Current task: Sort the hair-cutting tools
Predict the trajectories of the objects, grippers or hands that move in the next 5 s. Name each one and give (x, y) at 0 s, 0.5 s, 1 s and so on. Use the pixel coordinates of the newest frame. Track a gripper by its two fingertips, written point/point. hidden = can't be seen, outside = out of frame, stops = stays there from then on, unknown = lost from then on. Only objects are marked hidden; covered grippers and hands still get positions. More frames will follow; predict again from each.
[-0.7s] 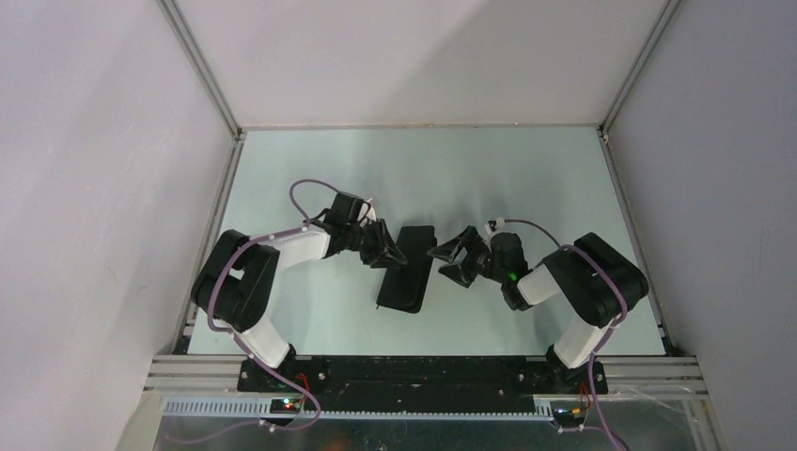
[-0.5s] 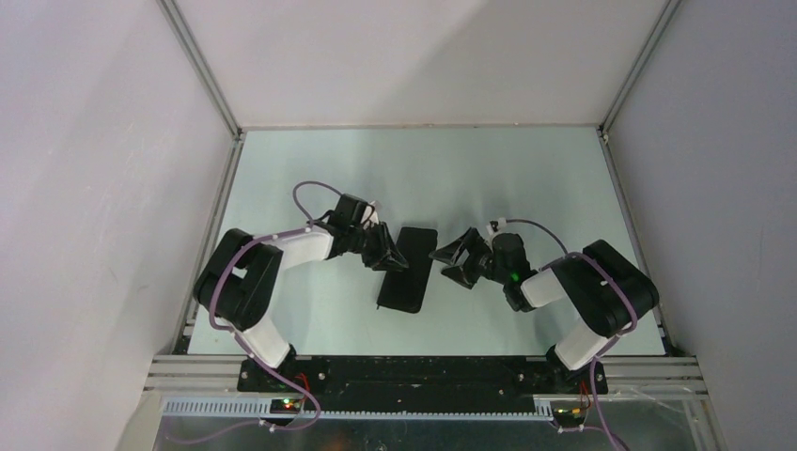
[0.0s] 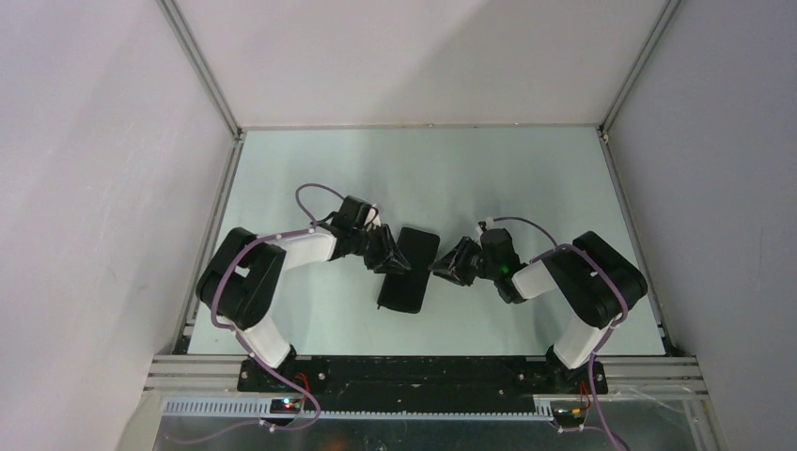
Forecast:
black zippered case: (408, 270) (408, 270) (408, 270) (415, 272) (423, 268) (426, 266) (427, 265) (426, 264) (426, 263) (422, 263) (418, 265)
robot's left gripper: (404, 270)/(410, 267) (376, 260)/(394, 251) (380, 272)/(393, 266) (392, 276)/(396, 274) (409, 280)/(411, 277) (418, 279)/(420, 276) (418, 278)/(420, 276) (418, 277)/(419, 274) (408, 270)/(409, 269) (384, 273)/(404, 253) (396, 293)/(409, 283)
robot's right gripper: (430, 266)/(434, 270) (430, 266)/(432, 268) (427, 264)/(429, 266) (429, 261)/(436, 262) (427, 301)/(440, 300) (434, 317)/(444, 317) (439, 311)/(448, 312) (443, 312)/(443, 312) (451, 315)/(451, 315) (438, 316)/(438, 316) (419, 314)/(419, 314)

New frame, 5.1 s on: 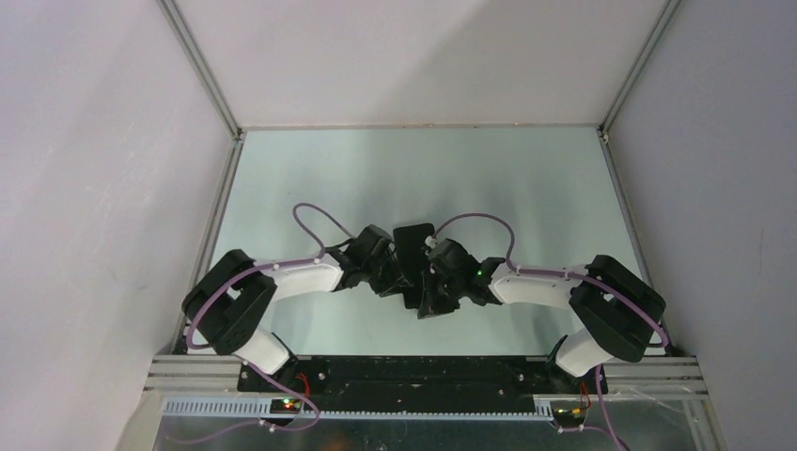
black zippered case: (417, 265) (421, 265) (423, 265) (408, 275) (406, 278) (411, 276) (413, 274) (401, 271) (389, 268) stops
robot's left gripper: (403, 289)/(411, 284) (407, 288)/(411, 285) (401, 284)/(406, 282) (345, 280)/(367, 263) (371, 299)/(379, 292) (379, 293)/(379, 293) (373, 282)/(373, 282) (351, 249)/(379, 233) (354, 290)/(372, 274) (385, 290)/(385, 290) (382, 284)/(382, 284)
robot's right gripper: (420, 315)/(420, 315) (451, 307)/(451, 307) (445, 314)/(445, 314) (386, 320)/(386, 320) (385, 318)/(385, 318) (410, 311)/(410, 311) (464, 282)/(464, 282) (420, 313)/(420, 313) (389, 311)/(389, 311) (390, 312)/(390, 312) (428, 298)/(428, 298)

